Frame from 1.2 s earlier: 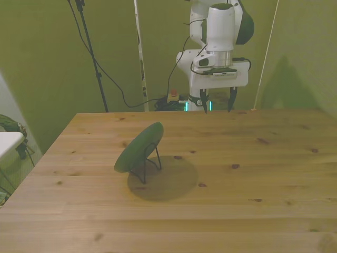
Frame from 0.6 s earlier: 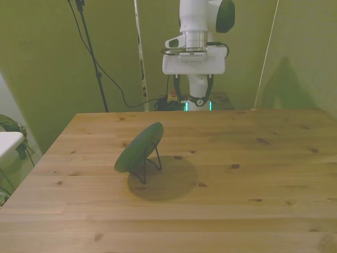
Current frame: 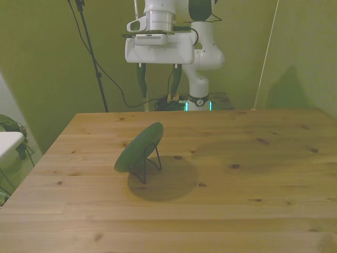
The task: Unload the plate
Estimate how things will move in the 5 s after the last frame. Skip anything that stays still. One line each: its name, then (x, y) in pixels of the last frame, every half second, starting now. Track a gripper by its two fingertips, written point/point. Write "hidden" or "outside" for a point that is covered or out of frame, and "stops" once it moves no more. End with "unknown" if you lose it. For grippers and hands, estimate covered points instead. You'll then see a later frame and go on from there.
green plate: (139, 147) (139, 147) (139, 147) (139, 147) (139, 147) (139, 147) (140, 147) (142, 149) (143, 151) (145, 149) (168, 152)
gripper: (146, 95)/(171, 97) (140, 98)/(164, 99) (129, 112)/(154, 109) (138, 124)/(165, 120) (142, 132)/(167, 125) (146, 135)/(172, 129) (153, 133)/(172, 127) (157, 131)/(168, 128) (161, 128)/(161, 128) (159, 124)/(159, 124) (167, 94)/(167, 94)

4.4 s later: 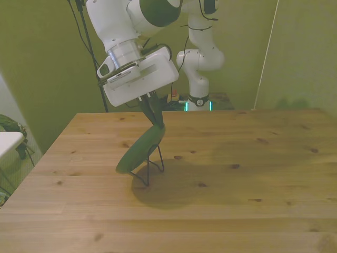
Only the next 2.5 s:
green plate: (141, 149) (164, 152) (187, 155) (210, 158) (205, 183) (200, 207)
gripper: (160, 126)/(160, 126) (160, 103)/(160, 103) (207, 74)/(207, 74) (235, 133)/(235, 133) (240, 184)/(240, 184) (236, 205)/(236, 205)

